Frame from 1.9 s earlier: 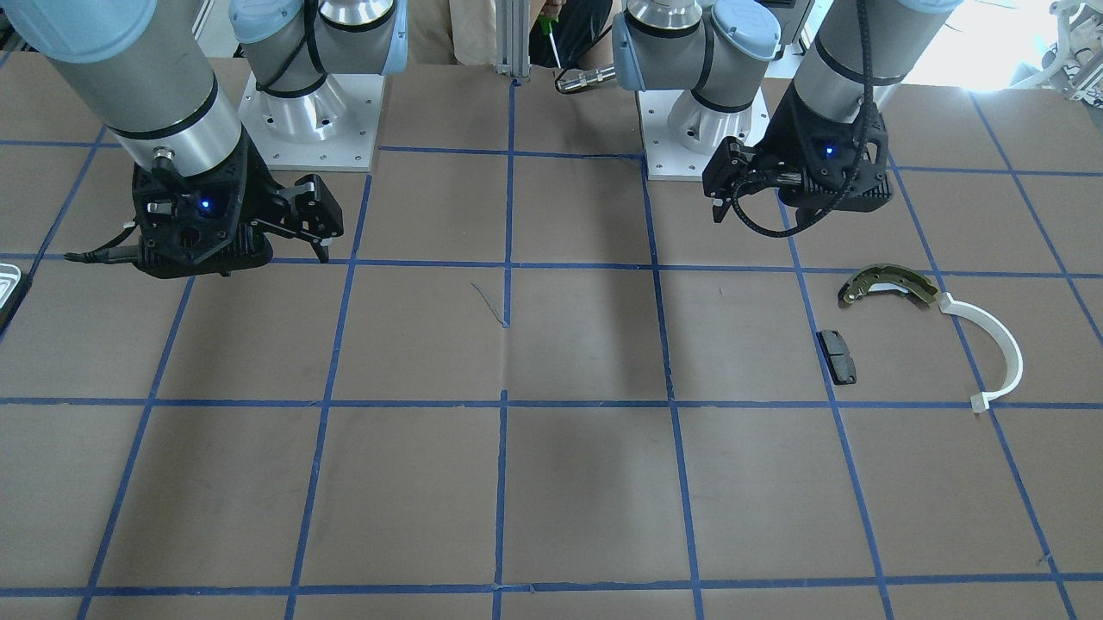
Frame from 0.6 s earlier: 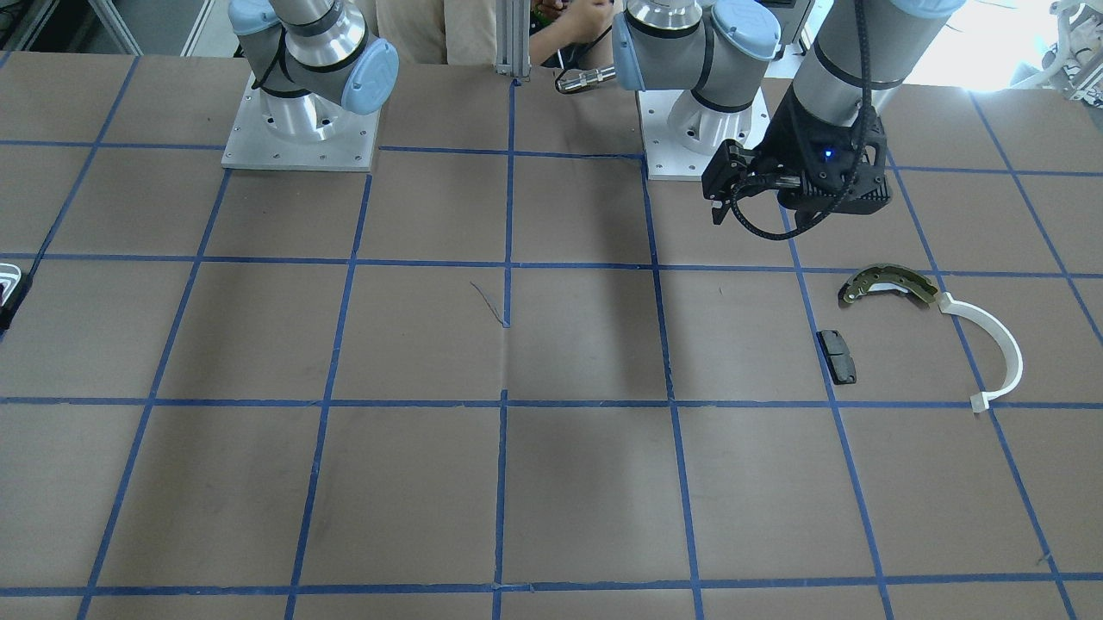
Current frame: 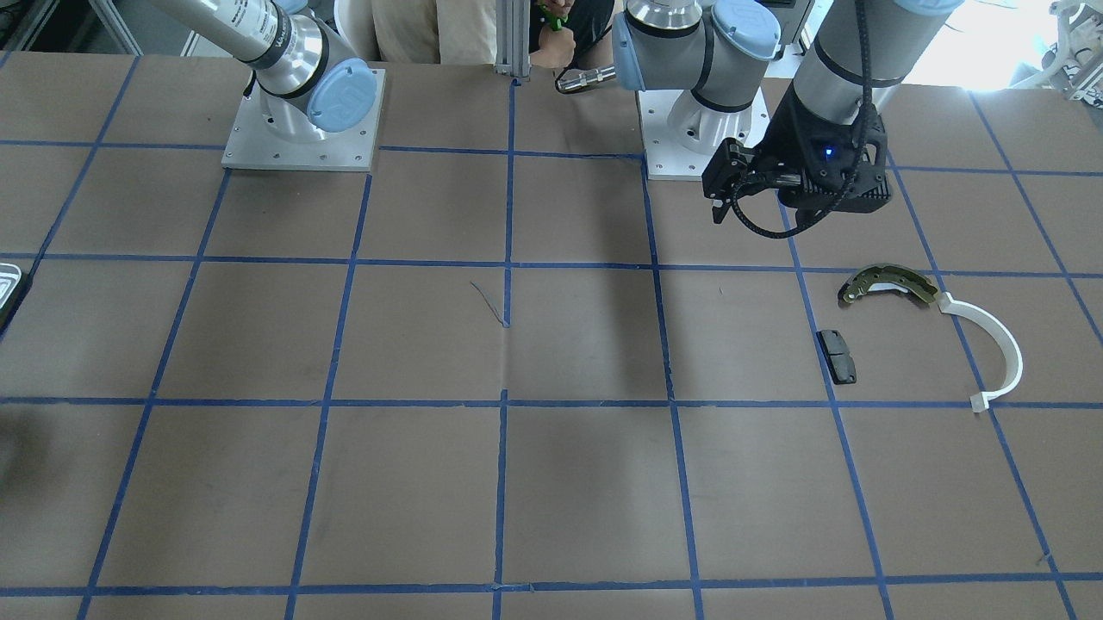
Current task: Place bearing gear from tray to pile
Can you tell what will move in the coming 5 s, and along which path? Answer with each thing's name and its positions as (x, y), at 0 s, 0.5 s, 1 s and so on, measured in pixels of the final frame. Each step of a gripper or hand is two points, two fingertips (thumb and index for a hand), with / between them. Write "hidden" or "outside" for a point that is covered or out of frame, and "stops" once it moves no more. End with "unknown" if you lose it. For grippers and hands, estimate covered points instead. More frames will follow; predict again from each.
hand on the left: (562, 36)/(572, 43) (559, 38)/(569, 45) (560, 39)/(570, 46) (561, 41)/(572, 47) (562, 43)/(574, 48) (563, 44)/(575, 47) (559, 14)/(571, 21) stops
hand on the right: (560, 14)/(551, 9) outside outside outside outside (567, 14)/(560, 9) (572, 12)/(563, 17) (581, 52)/(569, 61) (583, 59)/(571, 70) stops
robot's left gripper: (793, 225)/(718, 220) (793, 225)/(718, 220) (794, 226)/(718, 221) (795, 225)/(719, 221) (796, 225)/(720, 220) (797, 226)/(721, 221) (797, 228)/(721, 223) (798, 231)/(722, 227) (798, 237)/(722, 233) (794, 245)/(720, 241) (784, 254)/(712, 252)
robot's right gripper: outside outside outside outside outside outside outside (166, 403)/(142, 408) (412, 371)/(391, 372) (527, 339)/(508, 337) (535, 346)/(497, 347)

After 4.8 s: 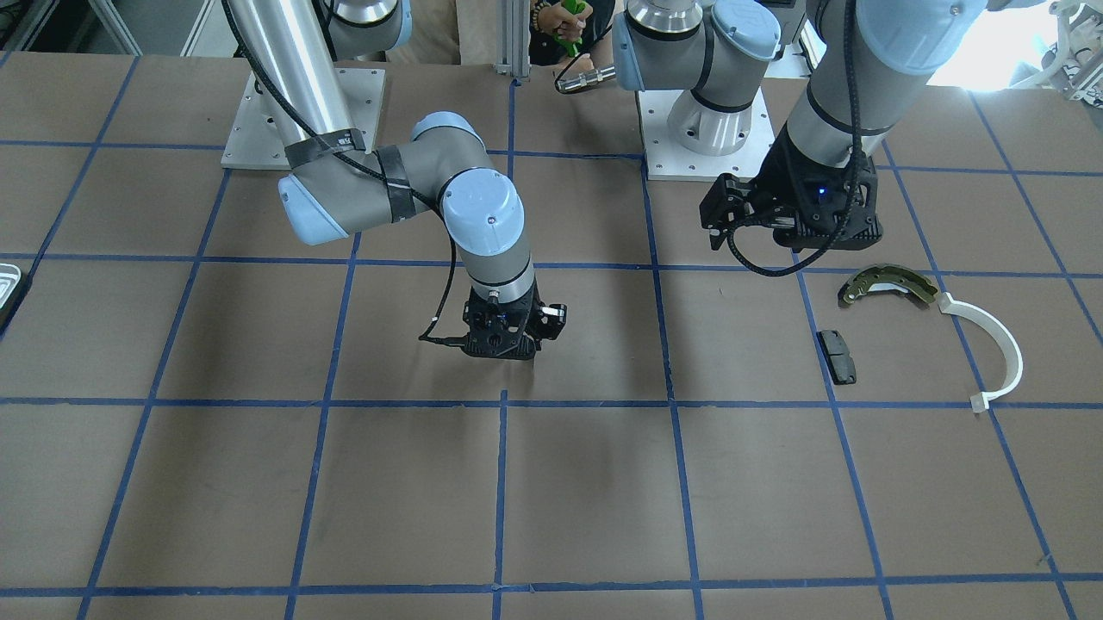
robot's left gripper: (789, 249)/(715, 246) (768, 267)/(698, 268) (684, 304)/(616, 301) (616, 336)/(551, 330) (588, 357)/(527, 350) (574, 360)/(520, 352) (553, 352)/(511, 344) (541, 353)/(527, 350) (620, 368)/(603, 365) (779, 373)/(761, 371) (903, 362)/(887, 360)
robot's right gripper: (537, 343)/(514, 341) (498, 354)/(435, 366) (327, 362)/(258, 395) (113, 331)/(42, 379) outside outside outside outside outside outside outside

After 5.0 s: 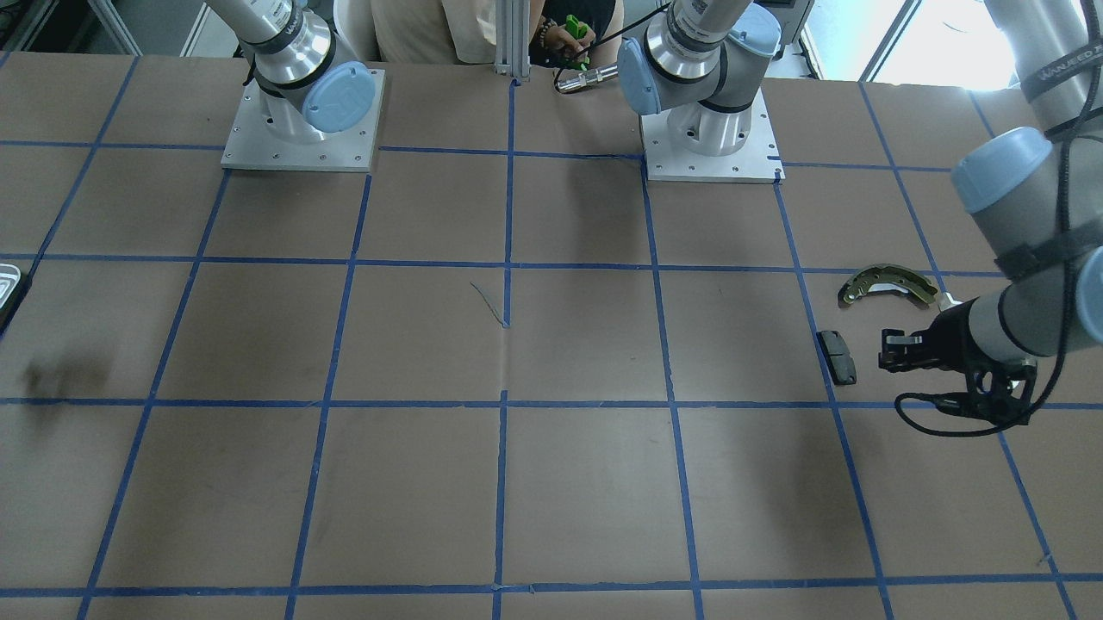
hand on the left: (565, 28)/(577, 40) (566, 28)/(578, 41) (567, 29)/(579, 41) (567, 29)/(579, 41) (568, 29)/(580, 41) (574, 27)/(586, 37) (580, 24)/(591, 34) (586, 22)/(596, 31) (586, 22)/(596, 31) (578, 19)/(591, 25) (570, 16)/(586, 18)
robot's left gripper: (897, 363)/(881, 361) (914, 356)/(899, 354) (890, 352)/(876, 351) (891, 349)/(873, 347) (918, 363)/(862, 355) (859, 377)/(793, 369) (717, 376)/(652, 371) (634, 357)/(572, 355) (599, 347)/(541, 345) (588, 342)/(536, 340) (578, 342)/(535, 340)
robot's right gripper: outside (133, 359)/(123, 366) (367, 354)/(358, 358) (506, 322)/(497, 323) (543, 326)/(521, 327) (488, 353)/(424, 357) (387, 309)/(303, 316) (298, 236)/(204, 243) (295, 240)/(202, 247) (315, 243)/(222, 252) (324, 242)/(232, 251)

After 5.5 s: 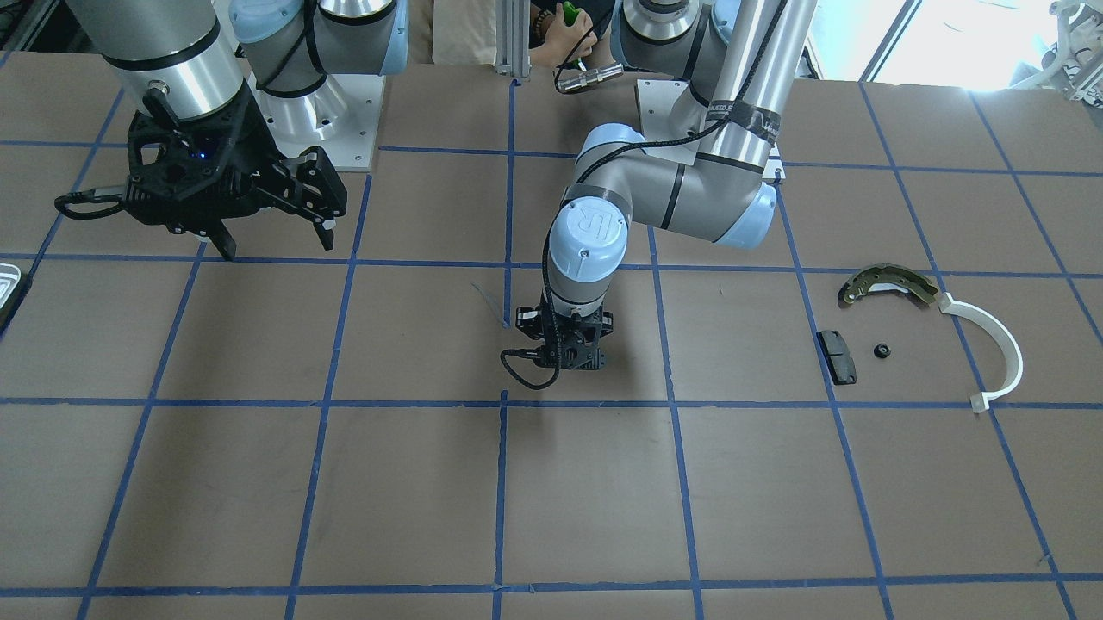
robot's left gripper: (566, 345)/(550, 344) (631, 368)/(614, 367) (792, 375)/(775, 374) (882, 357)/(867, 355) (915, 352)/(901, 349) (910, 353)/(896, 351) (901, 349)/(888, 347) (907, 350)/(894, 348) (910, 348)/(890, 345) (947, 348)/(892, 339) (952, 346)/(883, 337)

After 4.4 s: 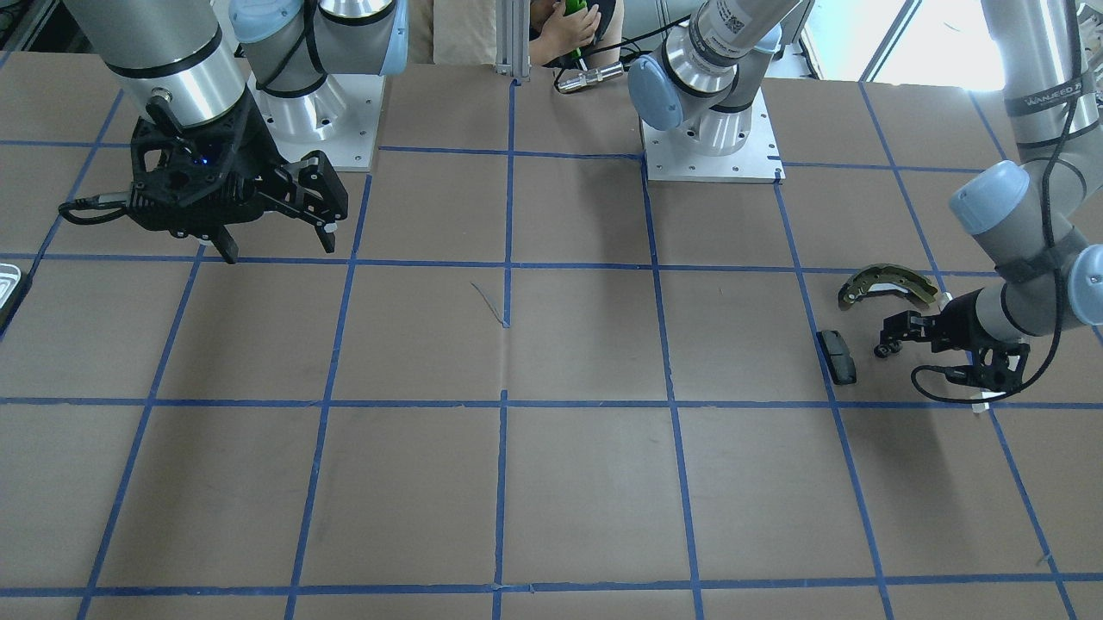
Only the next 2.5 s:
hand on the left: (564, 10)/(584, 12) (565, 10)/(584, 10) (566, 9)/(583, 9) (567, 9)/(583, 7) (563, 17)/(576, 22) (558, 26)/(569, 36)
robot's left gripper: (938, 347)/(887, 339) (962, 350)/(897, 340) (877, 309)/(801, 303) (780, 264)/(701, 254) (760, 227)/(683, 217) (785, 230)/(708, 219)

